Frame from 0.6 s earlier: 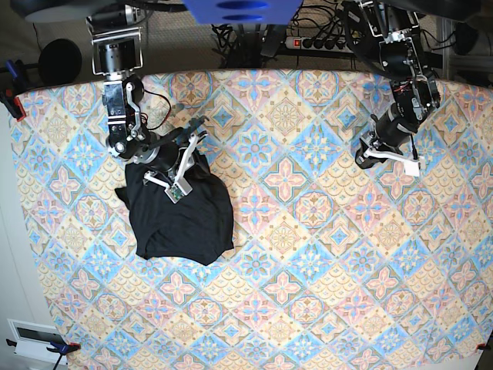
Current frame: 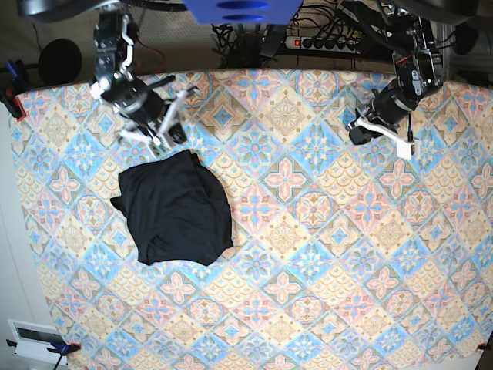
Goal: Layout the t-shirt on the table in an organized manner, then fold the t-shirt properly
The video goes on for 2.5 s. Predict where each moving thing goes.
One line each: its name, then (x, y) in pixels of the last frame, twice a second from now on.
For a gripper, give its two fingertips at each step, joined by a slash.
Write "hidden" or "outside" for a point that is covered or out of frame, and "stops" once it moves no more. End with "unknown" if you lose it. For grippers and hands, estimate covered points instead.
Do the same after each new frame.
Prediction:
robot's left gripper: (352, 141)/(352, 141) (362, 82)/(361, 82) (364, 31)/(364, 31) (332, 20)/(331, 20) (315, 16)/(315, 16) (317, 31)/(317, 31)
robot's right gripper: (179, 131)/(179, 131) (141, 52)/(141, 52) (140, 18)/(140, 18) outside (172, 11)/(172, 11) (168, 31)/(168, 31)

